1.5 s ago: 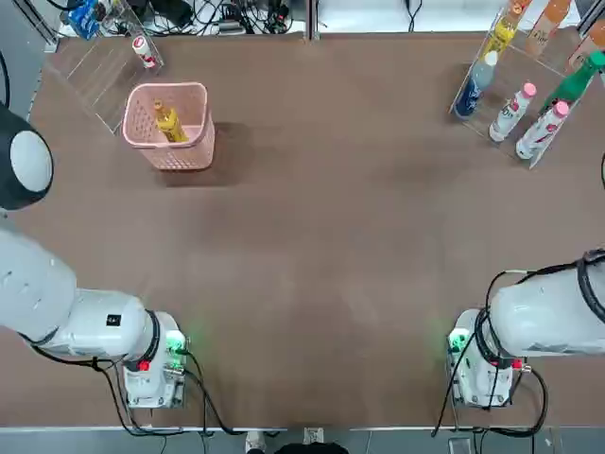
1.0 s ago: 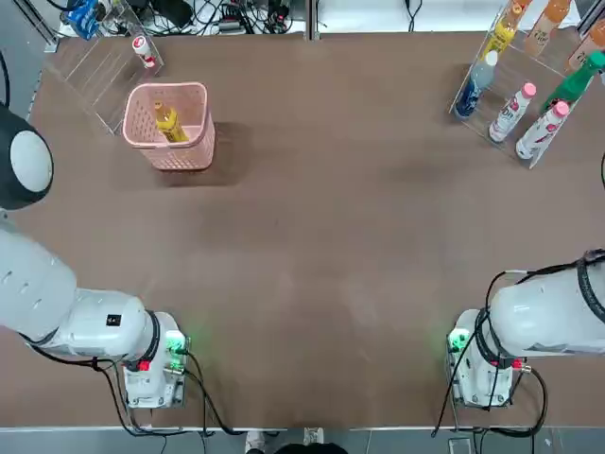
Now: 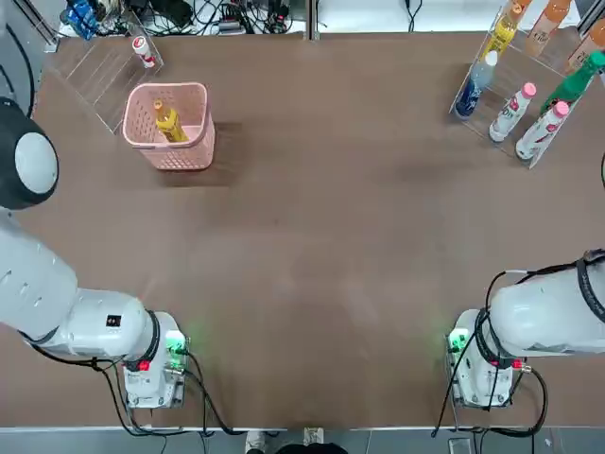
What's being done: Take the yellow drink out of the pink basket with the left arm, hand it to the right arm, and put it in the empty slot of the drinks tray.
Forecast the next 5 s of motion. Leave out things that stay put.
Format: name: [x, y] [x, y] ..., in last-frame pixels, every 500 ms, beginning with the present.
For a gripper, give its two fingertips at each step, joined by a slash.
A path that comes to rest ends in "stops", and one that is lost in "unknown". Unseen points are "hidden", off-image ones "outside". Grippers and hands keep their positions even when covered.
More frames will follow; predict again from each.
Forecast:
left gripper: outside outside outside [142, 77]/[171, 71] [147, 88]/[174, 82] [151, 99]/[177, 93] [152, 105]/[178, 100] [152, 109]/[177, 103] [152, 112]/[177, 106] stops

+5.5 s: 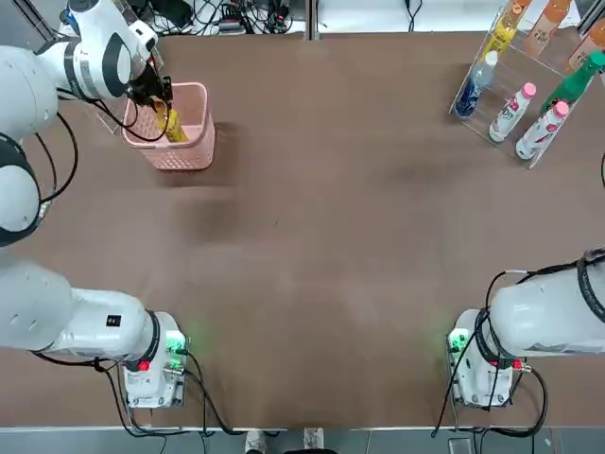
yellow drink bottle: [172, 129] [172, 129] [172, 129] [169, 117] [160, 90] [152, 59] [181, 43] [215, 56] [248, 69] [279, 90] [302, 113]
left gripper: [154, 111]/[171, 107] [155, 110]/[169, 106] [155, 110]/[167, 106] [152, 97]/[164, 94] [138, 62]/[152, 58] [124, 20]/[139, 15] [154, 5]/[169, 0] [193, 18]/[209, 14] [233, 31]/[249, 28] [268, 58]/[282, 55] [293, 85]/[306, 83]

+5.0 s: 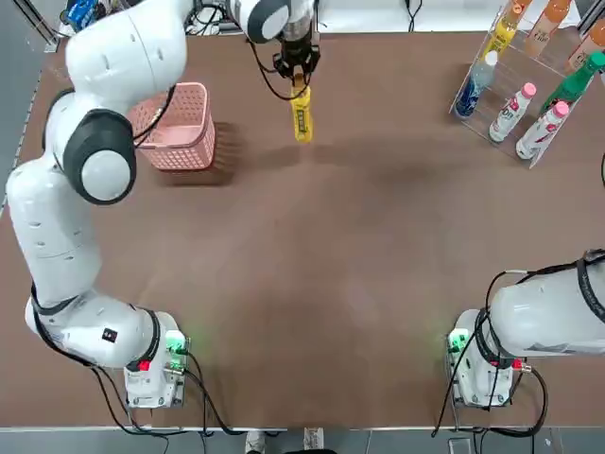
yellow drink bottle: [302, 113] [309, 118] [313, 123] [317, 128] stops
left gripper: [293, 85]/[306, 83] [301, 93]/[313, 91] [305, 99]/[318, 97] [310, 105]/[322, 103] [306, 105]/[327, 102] [295, 89]/[323, 83] [251, 34]/[284, 28] outside outside outside outside

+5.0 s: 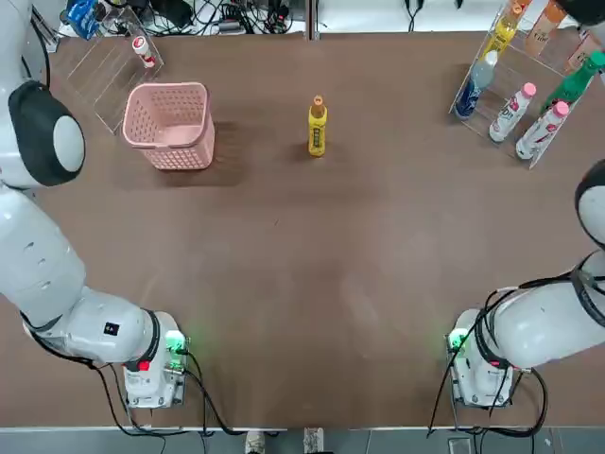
right gripper: [420, 9]/[458, 8] [363, 51]/[398, 43] [337, 73]/[369, 66] [323, 85]/[351, 86] [311, 98]/[338, 104] [308, 103]/[333, 109] [309, 104]/[331, 110] [309, 105]/[329, 111] stops

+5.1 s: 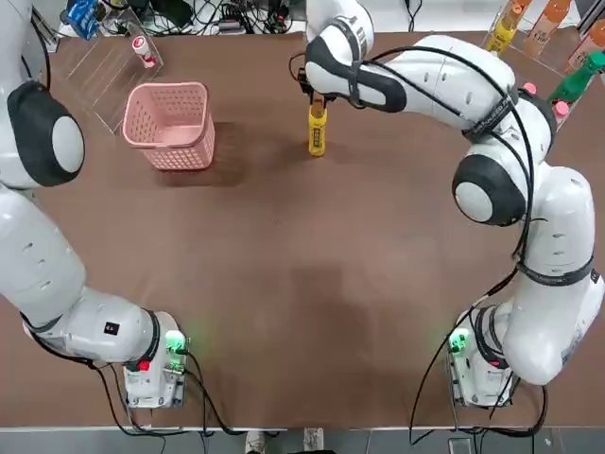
yellow drink bottle: [317, 128] [317, 128] [317, 128] [320, 124] [340, 104] [393, 74] [463, 57] [517, 46] [547, 42] [563, 35] [559, 29]
right gripper: [311, 105]/[325, 109] [311, 108]/[324, 112] [312, 107]/[324, 111] [315, 102]/[326, 106] [336, 77]/[349, 80] [362, 49]/[375, 52] outside outside outside outside outside

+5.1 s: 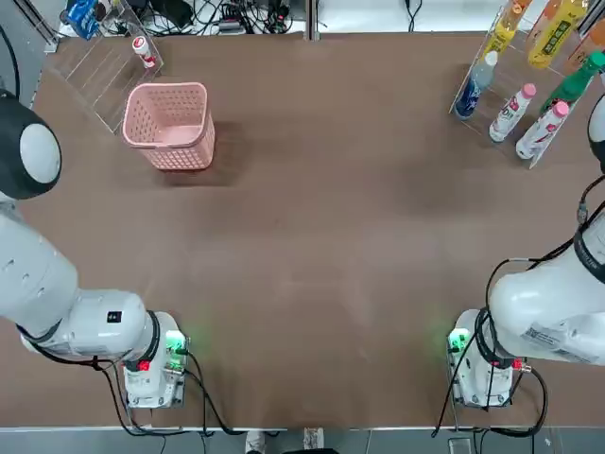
yellow drink bottle: [558, 28] [551, 35] [546, 38] [542, 42] [538, 46] [534, 53] [531, 59] [530, 61] stops
right gripper: outside [564, 0]/[578, 5] [561, 2]/[574, 8] [556, 7]/[570, 13] [552, 12]/[566, 18] [548, 20]/[561, 26] [543, 28]/[556, 34] [543, 30]/[556, 37] [543, 31]/[555, 38] [540, 27]/[559, 38] [539, 25]/[562, 37]

